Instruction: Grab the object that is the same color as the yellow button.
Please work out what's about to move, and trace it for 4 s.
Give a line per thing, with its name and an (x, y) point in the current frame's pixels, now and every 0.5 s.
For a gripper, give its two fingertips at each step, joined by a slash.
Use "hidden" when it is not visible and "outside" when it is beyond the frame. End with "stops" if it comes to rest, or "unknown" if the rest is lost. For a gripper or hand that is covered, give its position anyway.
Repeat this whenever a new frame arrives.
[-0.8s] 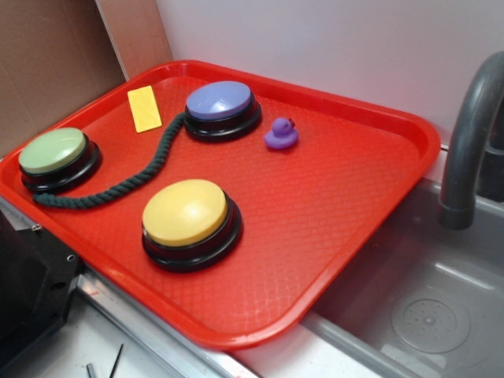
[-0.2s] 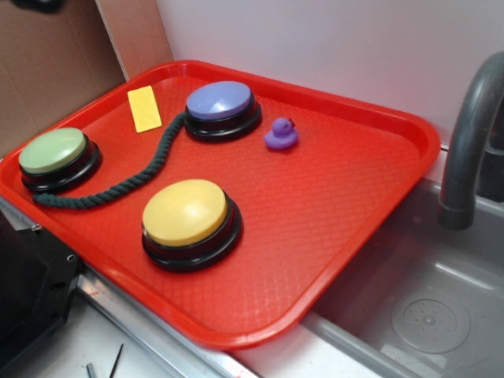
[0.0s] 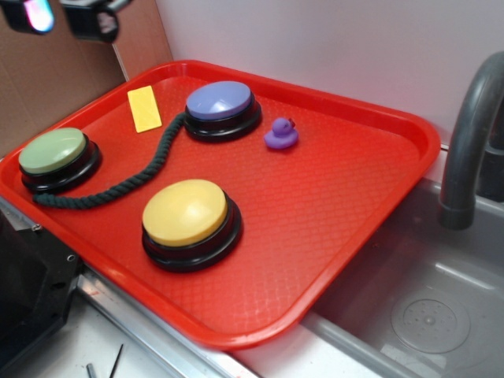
yellow rectangular card: (144, 109) (144, 109) (144, 109) (144, 109) (144, 109) (144, 109) (144, 109) (126, 88) (96, 52)
robot's right gripper: (50, 32)/(105, 37) (80, 52)/(137, 35) (78, 67)/(134, 48) (104, 80)/(157, 64) (123, 102)/(171, 88) (122, 111)/(169, 98) (123, 122)/(165, 110) (122, 122)/(159, 113) (88, 63)/(128, 49)

